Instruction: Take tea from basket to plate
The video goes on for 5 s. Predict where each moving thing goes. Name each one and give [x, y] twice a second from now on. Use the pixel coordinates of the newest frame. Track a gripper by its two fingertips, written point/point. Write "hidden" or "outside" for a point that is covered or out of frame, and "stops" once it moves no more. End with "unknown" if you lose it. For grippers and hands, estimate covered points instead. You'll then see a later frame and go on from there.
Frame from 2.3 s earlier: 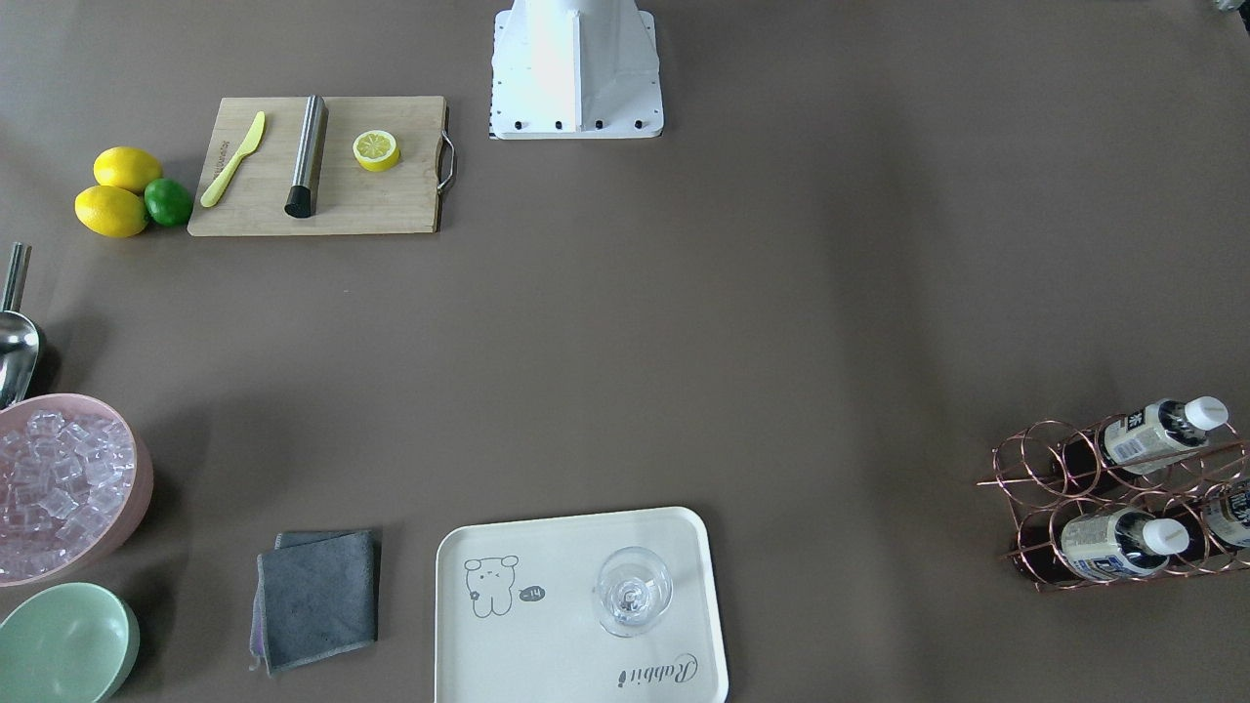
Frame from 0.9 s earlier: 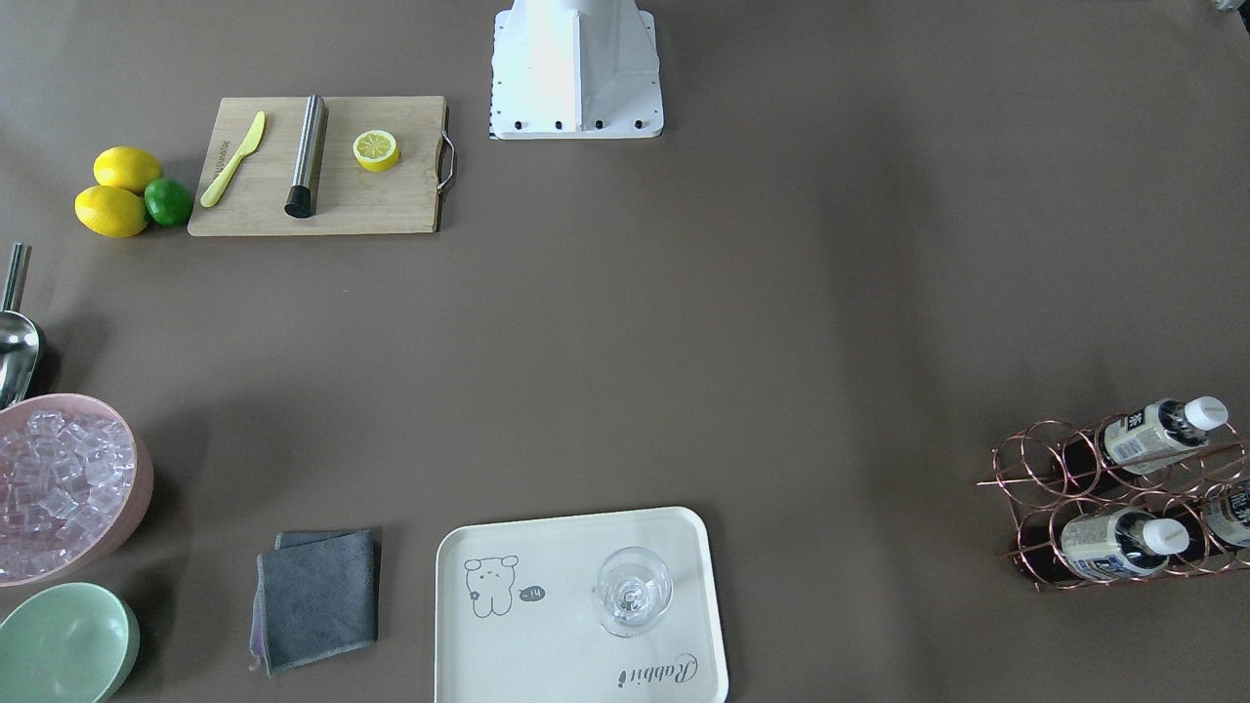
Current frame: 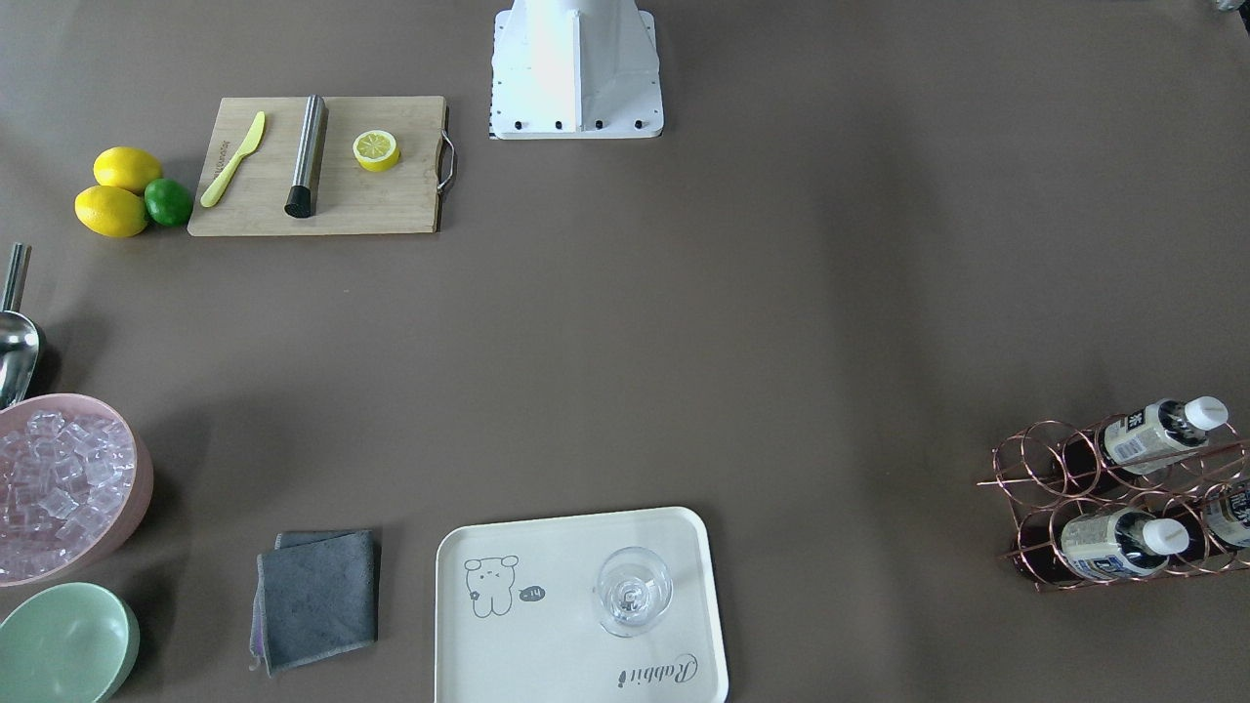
copper wire basket: [1129, 502] [1129, 502] [1129, 502] [1129, 502] [1129, 502] [1129, 502] [1129, 502] [1129, 502] [1129, 502] [1124, 486] [1117, 461]
white-capped tea bottle: [1100, 545] [1100, 545] [1100, 545] [1100, 545] [1100, 545] [1100, 545] [1100, 545] [1100, 545] [1100, 545] [1093, 529] [1083, 504]
white-capped tea bottle: [1137, 443] [1137, 443] [1137, 443] [1137, 443] [1137, 443] [1137, 443] [1137, 443] [1137, 443] [1137, 443] [1134, 429] [1130, 405]
white-capped tea bottle: [1228, 519] [1228, 519] [1228, 519] [1228, 519] [1228, 519] [1228, 519] [1228, 519] [1228, 519] [1228, 519] [1226, 504] [1223, 480]

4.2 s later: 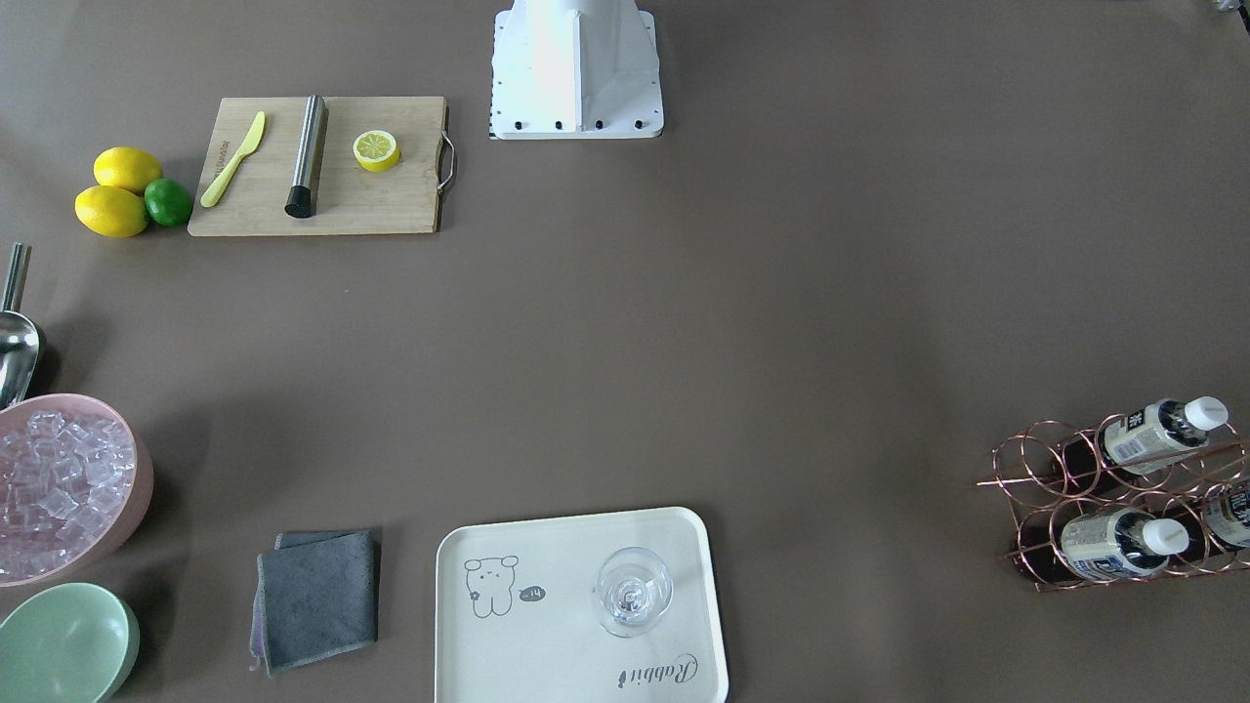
copper wire basket: [1129, 502] [1122, 477] [1114, 451] [1063, 413] [908, 342] [752, 272] [650, 233] [576, 207] [568, 209] [560, 210] [555, 211]
white-capped tea bottle: [1100, 545] [1090, 520] [1079, 494] [1023, 456] [857, 388] [691, 320] [584, 276] [508, 246] [499, 244] [491, 243] [484, 242]
white-capped tea bottle: [1137, 443] [1132, 419] [1128, 396] [1077, 360] [916, 296] [755, 232] [652, 198] [579, 176] [572, 178] [565, 180] [561, 182]
white-capped tea bottle: [1228, 519] [1225, 495] [1221, 470] [1170, 431] [1006, 357] [841, 284] [731, 254] [652, 237] [644, 240] [635, 244] [629, 246]
robot's left gripper: outside outside outside outside [1042, 221]/[1056, 240] [808, 156]/[817, 174] [630, 133]/[633, 149] [561, 116]/[561, 132] [556, 115]/[556, 130] [560, 118]/[561, 134] [563, 121]/[564, 137]

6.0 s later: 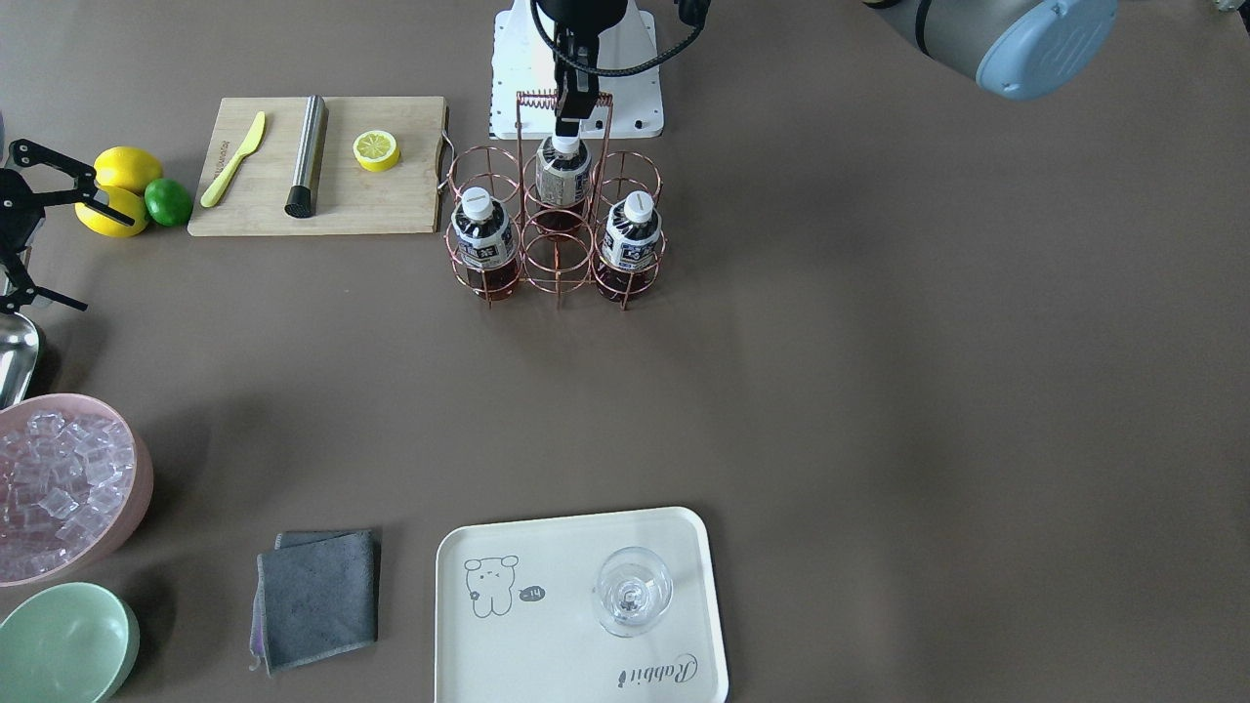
white-capped tea bottle: [484, 242] [484, 242] [484, 242] [484, 242] [484, 241] [484, 240] [484, 236] [483, 233] [481, 222] [467, 208] [441, 233]
robot's right gripper: [130, 228]/[84, 302] [291, 205]/[269, 282] [381, 164]/[371, 236] [438, 132]/[434, 203] [458, 138]/[453, 207] [479, 162]/[471, 231] [493, 167]/[486, 228] [494, 184]/[491, 212] [492, 177]/[489, 201] [483, 146]/[479, 173] [435, 133]/[424, 165]

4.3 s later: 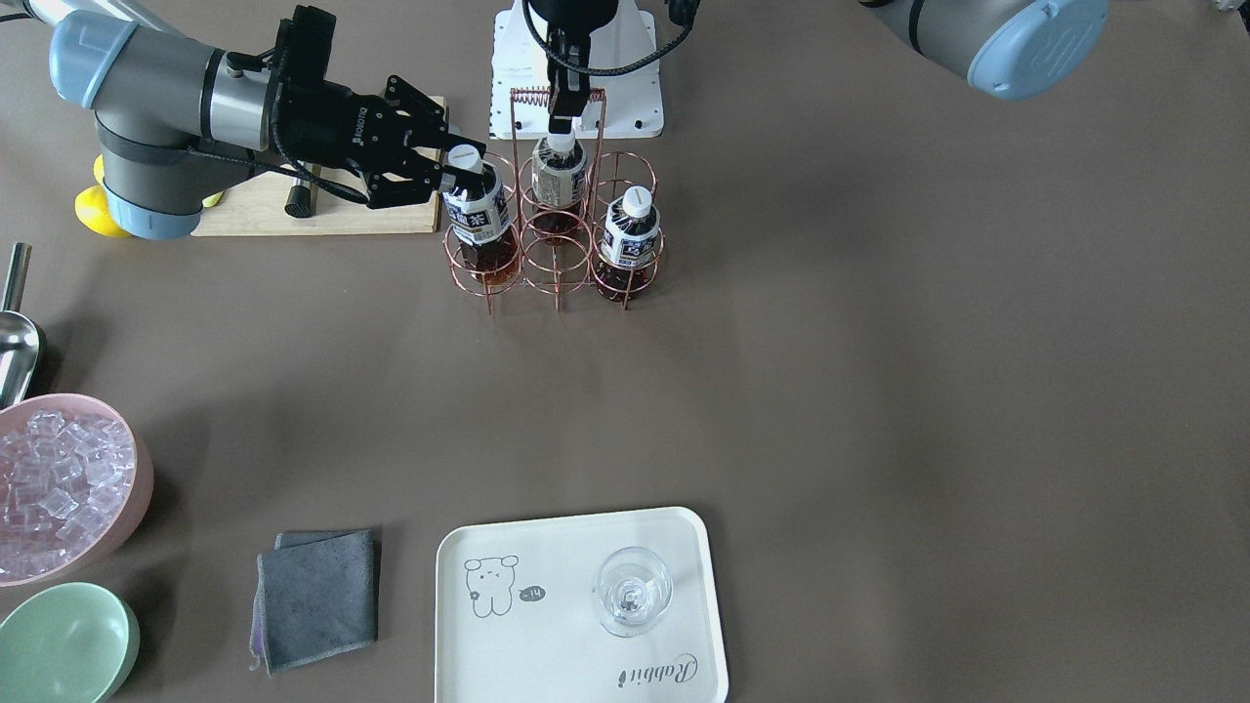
copper wire basket: [555, 211] [555, 211] [559, 216] [564, 222] [595, 239] [719, 297] [843, 354] [959, 410] [1049, 459] [1138, 508] [1155, 519]
white-capped tea bottle: [478, 209] [446, 205] [437, 304] [430, 411] [429, 503] [452, 537] [476, 571] [496, 597] [502, 597] stops
white-capped tea bottle: [557, 182] [557, 183] [563, 187] [569, 190] [601, 205] [728, 260] [854, 315] [974, 369] [1070, 419] [1166, 469] [1183, 478]
white-capped tea bottle: [627, 242] [627, 242] [635, 250] [644, 259] [679, 278] [813, 336] [948, 393] [1069, 450] [1146, 502] [1223, 554] [1238, 565]
robot's left gripper: [560, 124]/[561, 139] [561, 125]/[562, 140] [561, 126]/[562, 142] [577, 134]/[578, 150] [642, 150]/[645, 168] [788, 207]/[792, 225] [1024, 277]/[1032, 298] [1229, 382]/[1244, 406] outside outside outside
robot's right gripper: [488, 157]/[485, 183] [453, 130]/[445, 161] [405, 187]/[388, 221] [404, 364]/[379, 399] [430, 514]/[400, 545] [449, 593]/[415, 620] [486, 592]/[453, 617] [502, 577]/[471, 600] [513, 563]/[454, 607] [493, 520]/[403, 597] [426, 468]/[340, 538]

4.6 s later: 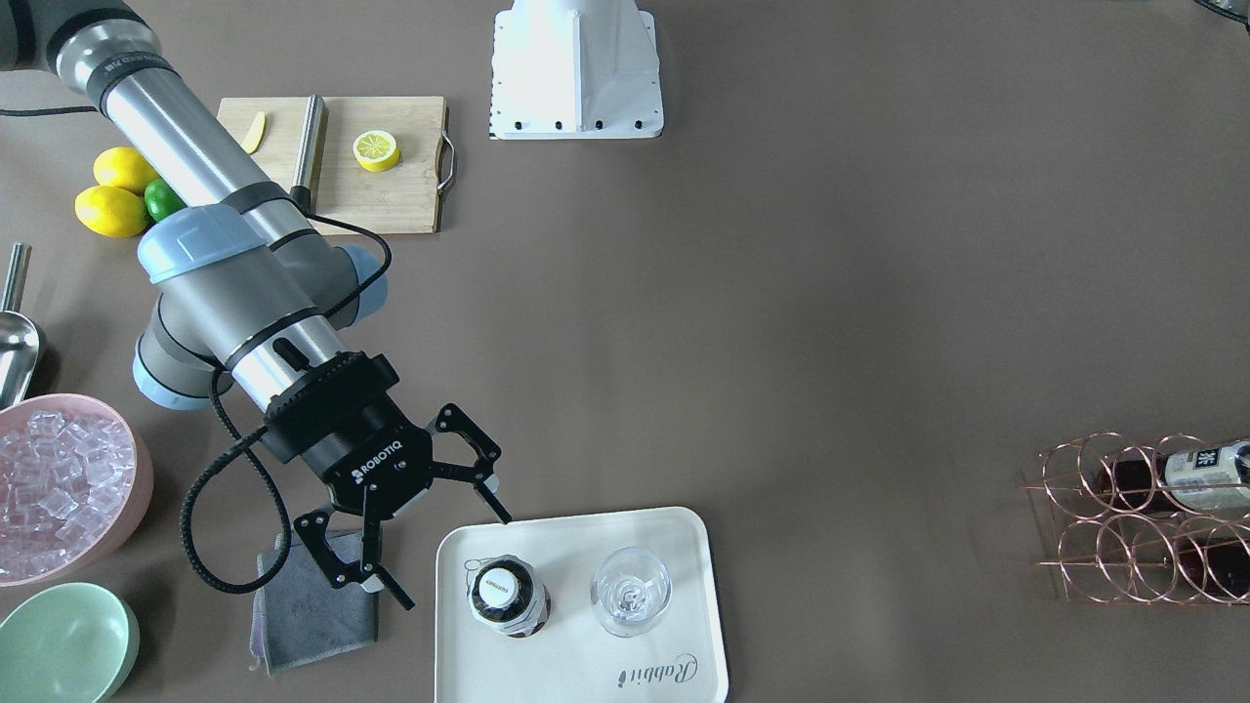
robot's right gripper: [480, 511]/[391, 588] [410, 454]/[326, 520] [308, 361]/[227, 407] [121, 313]/[49, 333] [3, 285]/outside outside outside outside outside stops

